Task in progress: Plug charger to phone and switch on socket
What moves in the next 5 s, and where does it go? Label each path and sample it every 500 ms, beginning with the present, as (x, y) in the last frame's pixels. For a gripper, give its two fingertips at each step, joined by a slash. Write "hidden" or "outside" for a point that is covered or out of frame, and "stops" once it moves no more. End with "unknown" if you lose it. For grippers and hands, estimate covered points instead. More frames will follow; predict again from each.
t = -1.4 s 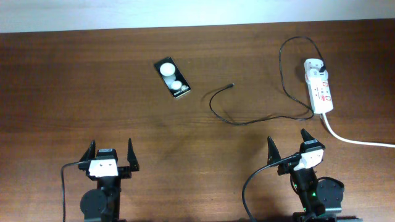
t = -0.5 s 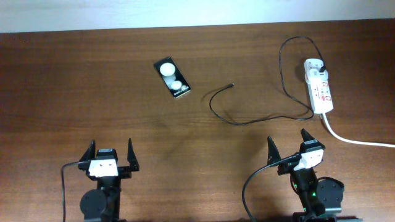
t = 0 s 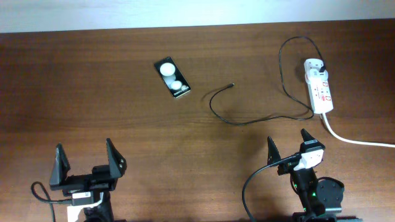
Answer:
black smartphone: (172, 77) (172, 77) (172, 77) (172, 77) (172, 77) (172, 77) (173, 77) (174, 85) (175, 97) (175, 97) (176, 100)
robot's left gripper: (61, 143)/(107, 138) (35, 51)/(88, 49) (150, 11)/(187, 13) (174, 55)/(203, 57) (161, 75)/(184, 63) (159, 80)/(181, 68) (162, 80)/(184, 70) (163, 84)/(180, 78) (165, 101)/(188, 92) (168, 100)/(186, 93) (170, 105)/(188, 99)

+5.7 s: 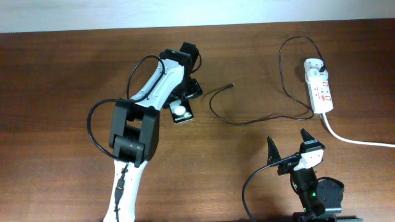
black smartphone: (178, 103) (180, 102) (173, 85) (185, 94) (196, 104) (182, 95) (187, 98) (187, 98) (187, 98) (212, 112) (218, 125)
robot's left gripper: (170, 107)/(193, 98) (172, 104)/(191, 98) (164, 87)/(187, 81) (125, 108)/(153, 98) (199, 119)/(214, 110) (181, 104)/(187, 89) (184, 106)/(188, 88) (184, 105)/(188, 88) (183, 106)/(188, 88) (181, 104)/(185, 84) (123, 169)/(154, 175)
robot's right gripper: (270, 138)/(301, 130) (270, 138)/(301, 130) (270, 138)/(301, 130) (270, 138)/(301, 130) (270, 138)/(301, 130) (267, 138)/(294, 132) (249, 155)/(256, 152) (209, 134)/(235, 123) (171, 113)/(192, 108) (191, 110)/(192, 110) (211, 140)/(211, 140)

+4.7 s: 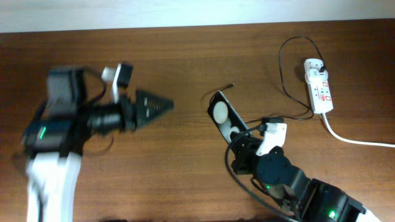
black smartphone: (230, 121) (210, 127) (191, 133) (192, 133) (192, 132) (192, 133) (189, 126) (171, 114) (166, 113) stops
black charger cable: (275, 91) (275, 91) (275, 91) (275, 91) (275, 91) (275, 91) (275, 91) (275, 91) (275, 91) (275, 99) (277, 103)
robot's left gripper: (163, 107)/(171, 98) (151, 143)/(161, 136) (180, 128)/(177, 114) (201, 128)/(201, 126) (201, 133)/(202, 132) (200, 131)/(201, 129) (189, 108)/(189, 108) (176, 116)/(176, 115) stops
robot's right gripper: (233, 133)/(233, 133) (209, 143)/(209, 143) (196, 143)/(196, 143) (195, 137)/(196, 137) (208, 166)/(222, 163) (232, 149)/(255, 142) (222, 155)/(251, 144) (229, 108)/(252, 114) (218, 80)/(230, 89) (221, 93)/(221, 93) (233, 126)/(234, 126)

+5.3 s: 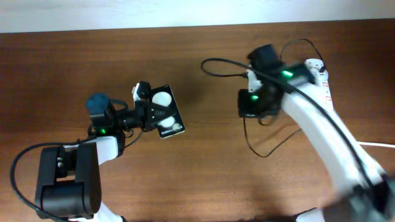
black smartphone: (166, 112) (171, 109) (173, 107) (173, 108) (173, 109) (173, 110) (173, 111) (173, 112) (174, 111) stops
black charger cable: (280, 102) (269, 117) (257, 122) (255, 122) (256, 121) (255, 120) stops
robot's left gripper: (175, 114)/(175, 113) (177, 112)/(177, 112) (182, 109)/(182, 108) (183, 110)/(182, 109) (183, 112)/(183, 111) (183, 112)/(183, 111) (183, 112)/(183, 111) (183, 115)/(183, 114) (183, 115)/(183, 114) (186, 113)/(186, 113) (184, 110)/(184, 110)
robot's right gripper: (243, 114)/(244, 114) (232, 171)/(232, 171) (189, 169)/(189, 169) (189, 166)/(190, 166) (192, 165)/(192, 165) (192, 166)/(192, 166) (184, 160)/(184, 160) (184, 158)/(184, 158) (185, 157)/(185, 157) (185, 156)/(185, 156) (184, 149)/(184, 149)

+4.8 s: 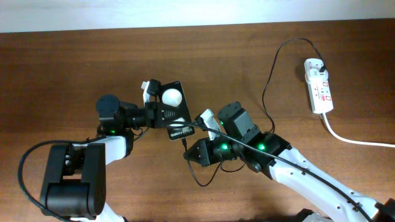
black smartphone: (176, 110) (178, 110) (181, 110) (217, 79) (214, 104) (208, 111) stops
black charger cable: (253, 118) (254, 117) (254, 117) (269, 103) (265, 108) (260, 111) stops
robot's left gripper: (186, 115)/(186, 115) (186, 114)/(186, 114) (191, 115)/(191, 115) (224, 93)/(224, 94) (222, 111)/(224, 110) (204, 110)/(221, 108) (186, 109)/(209, 108) (68, 156)/(111, 148) (63, 221)/(108, 217) stops
robot's right gripper: (186, 155)/(186, 155) (183, 146)/(188, 143) (185, 146)/(189, 144) (264, 187)/(282, 167) (271, 181)/(293, 168) (257, 170)/(282, 161) (256, 173)/(285, 163) (250, 152)/(258, 153) (348, 87)/(348, 87) (328, 79)/(328, 80) (325, 83)/(325, 83)

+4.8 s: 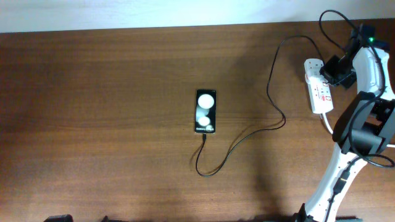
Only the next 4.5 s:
robot's left gripper: (63, 220)/(108, 216) (63, 220)/(108, 216) outside/(107, 221) outside/(107, 221) outside/(107, 221) outside (73, 162)/(112, 156) (86, 139)/(120, 133) (95, 145)/(127, 139) (95, 143)/(127, 137)
robot's right gripper: (327, 82)/(327, 82) (309, 89)/(309, 89) (337, 78)/(337, 78) (328, 79)/(328, 79) (334, 85)/(335, 85) outside (368, 212)/(375, 204) outside outside outside

